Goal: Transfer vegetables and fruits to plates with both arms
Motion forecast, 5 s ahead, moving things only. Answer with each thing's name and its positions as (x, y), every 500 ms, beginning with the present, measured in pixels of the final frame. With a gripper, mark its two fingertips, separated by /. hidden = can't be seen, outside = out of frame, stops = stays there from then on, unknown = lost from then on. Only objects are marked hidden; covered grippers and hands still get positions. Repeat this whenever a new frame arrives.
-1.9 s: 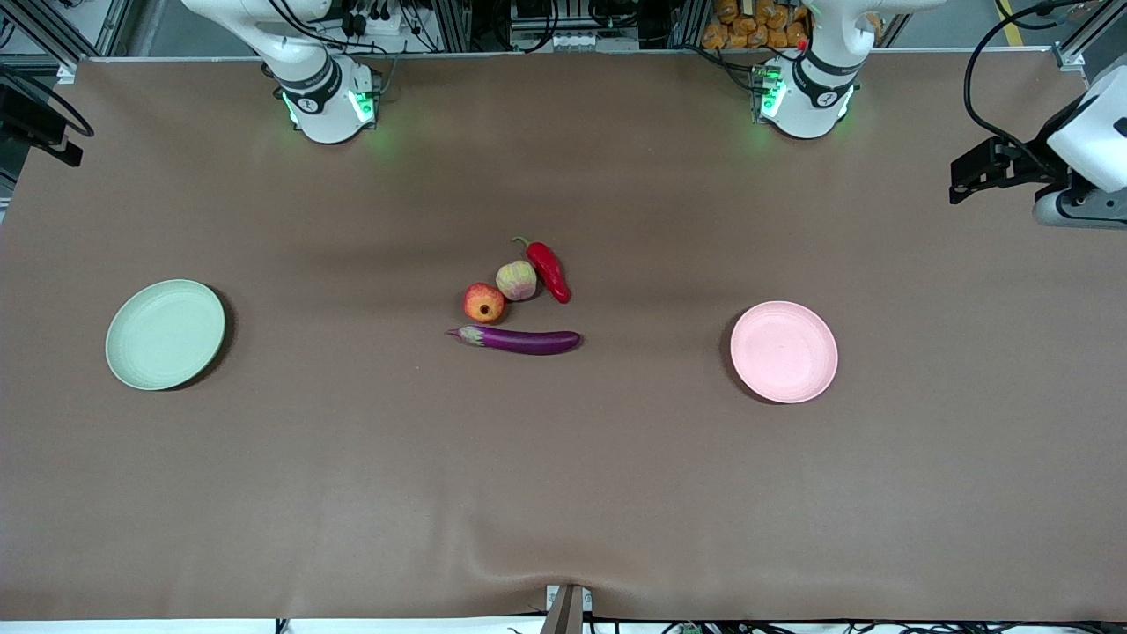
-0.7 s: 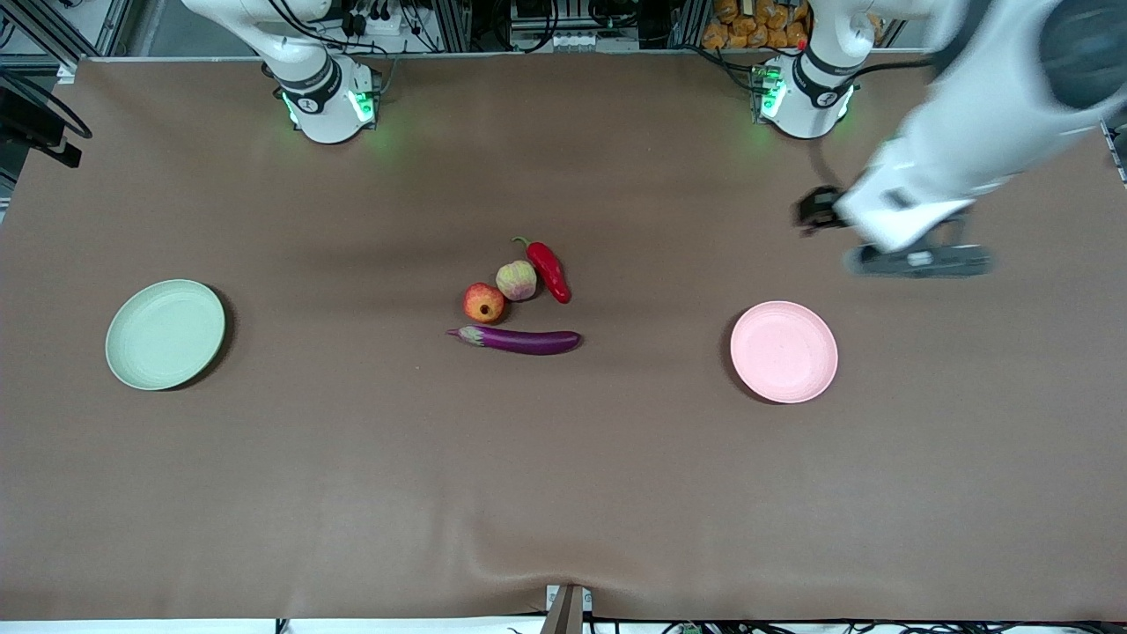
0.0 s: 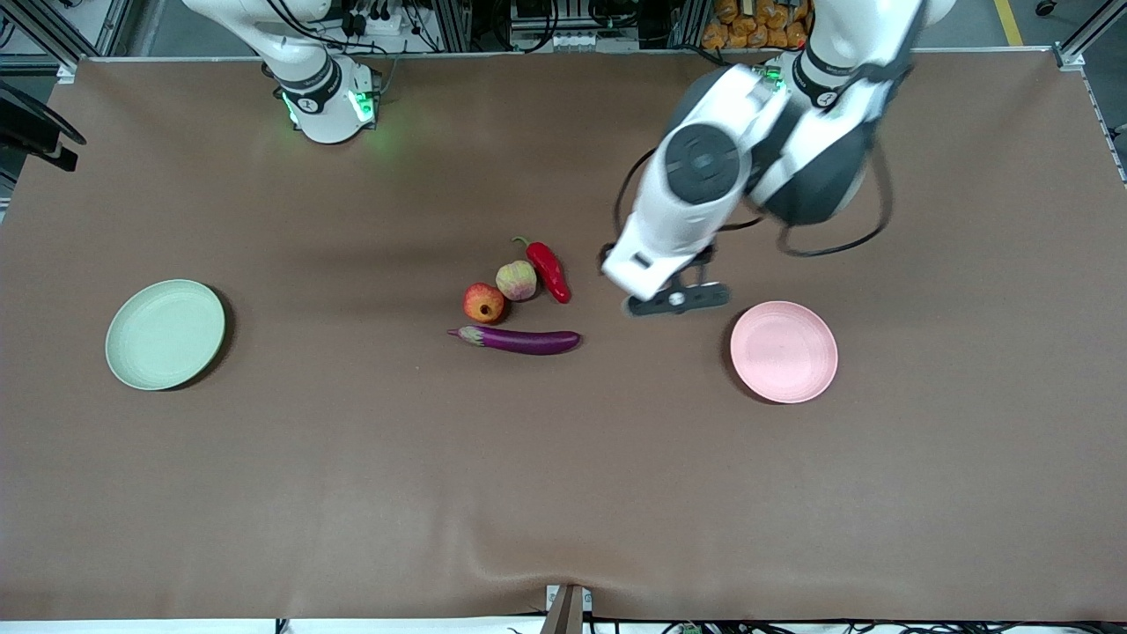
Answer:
red chili pepper: (548, 269) hidden hidden hidden hidden hidden hidden (666, 280) (770, 317) (805, 335) (807, 341)
robot's left gripper: (620, 273)/(679, 265) (542, 295)/(588, 278) (530, 305)/(569, 280) (541, 294)/(577, 269) (542, 297)/(576, 271) (553, 290)/(566, 278) (565, 284)/(576, 276) (648, 304)/(661, 296) (787, 355)/(802, 351) (807, 373)/(822, 371) (810, 370)/(825, 368)
robot's right gripper: outside/(73, 164) outside/(72, 164) (4, 165)/(78, 166) (5, 166)/(79, 166) (7, 167)/(80, 168) (8, 168)/(81, 169) (10, 170)/(83, 171) (55, 211)/(121, 211) (158, 299)/(215, 299) (302, 330)/(345, 355) (399, 341)/(431, 375)

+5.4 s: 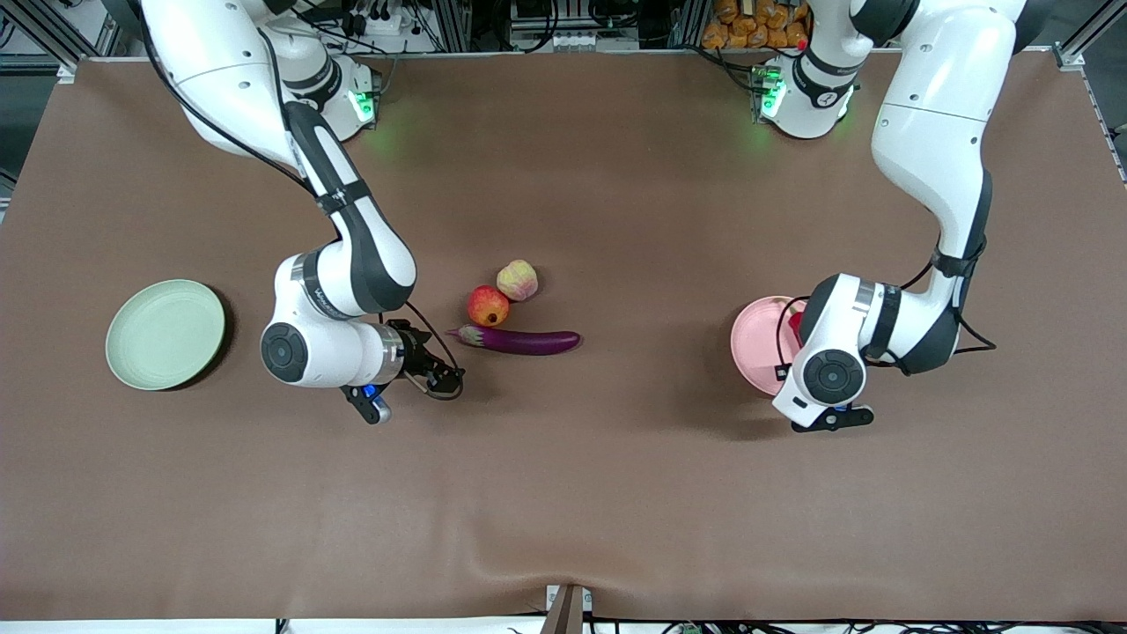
red pomegranate: (488, 306) (488, 306) (488, 306) (488, 306) (488, 306) (468, 302) (382, 298) (249, 303) (182, 315) (180, 321) (194, 319)
robot's left gripper: (804, 368)/(826, 364) (795, 385)/(847, 374) (770, 408)/(815, 382) (716, 417)/(752, 381) (675, 424)/(697, 378) (644, 415)/(653, 365) (618, 395)/(622, 346) (570, 363)/(576, 317) (550, 363)/(558, 321) (544, 361)/(553, 320) (541, 354)/(550, 318)
robot's right gripper: (430, 338)/(461, 372) (446, 327)/(476, 359) (450, 305)/(482, 337) (456, 299)/(487, 330) (467, 292)/(498, 323) (472, 291)/(499, 319) (360, 285)/(397, 306) (219, 297)/(261, 306) (144, 321)/(187, 318) (150, 318)/(196, 314) (187, 305)/(230, 311)

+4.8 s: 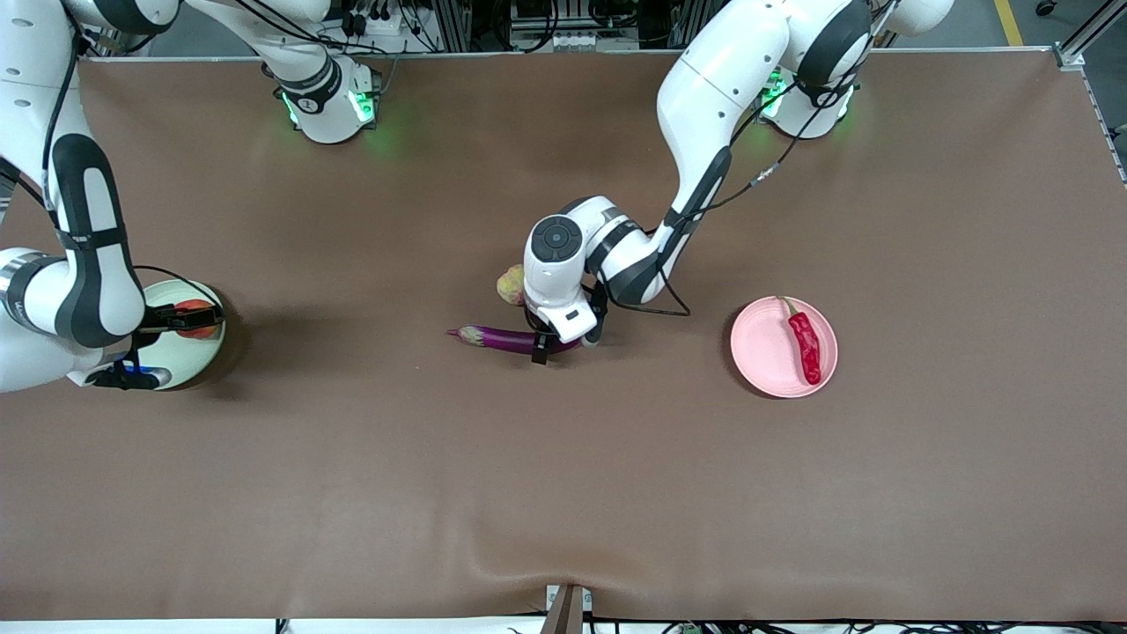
pale green-pink peach: (516, 284) (516, 284) (516, 284) (516, 284) (516, 284) (516, 284) (516, 284) (467, 283) (380, 282) (293, 281) (226, 291)
purple eggplant: (519, 340) (521, 337) (546, 344) (632, 342) (737, 335) (753, 335) (764, 336) stops
robot's left gripper: (541, 356)/(550, 316) (544, 354)/(549, 332) (564, 366)/(570, 349) (657, 391)/(671, 375) (740, 384)/(761, 376) (754, 368)/(776, 366) (752, 364)/(772, 362) (762, 371)/(782, 369) (764, 373)/(787, 371) (752, 376)/(801, 371) (760, 380)/(812, 375)
robot's right gripper: (174, 308)/(217, 310) (207, 302)/(250, 312) (270, 297)/(309, 317) (359, 293)/(394, 322) (440, 277)/(466, 316) (488, 265)/(513, 303) (495, 273)/(520, 310) (501, 274)/(526, 308) (469, 270)/(490, 293) (301, 275)/(331, 290) (163, 290)/(197, 289)

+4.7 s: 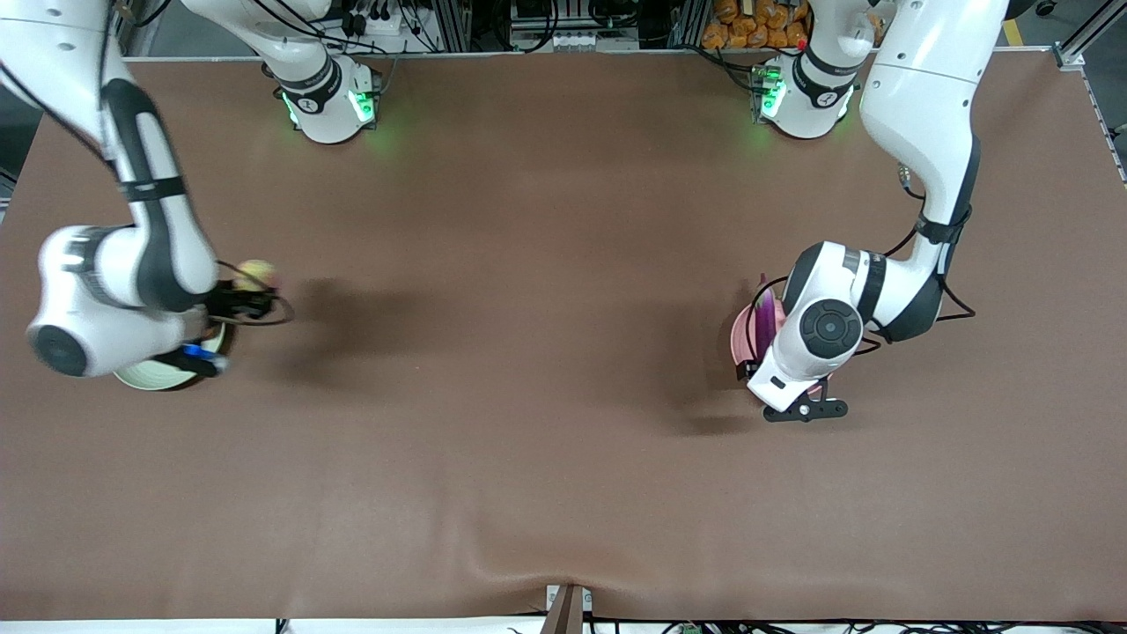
pale green-pink peach: (255, 280) (203, 299) (151, 319) stops
robot's left gripper: (753, 379)/(803, 374) (778, 370)/(833, 365) (886, 322)/(953, 323) (930, 248)/(1005, 247) (938, 190)/(1015, 191) stops
robot's right gripper: (237, 283)/(268, 291) (128, 303)/(164, 298) (118, 321)/(152, 312) (111, 319)/(158, 306) (155, 303)/(198, 295) (184, 290)/(237, 299) (106, 209)/(164, 219) (55, 192)/(123, 196) (41, 186)/(112, 189) (43, 167)/(111, 170) (34, 178)/(105, 182)

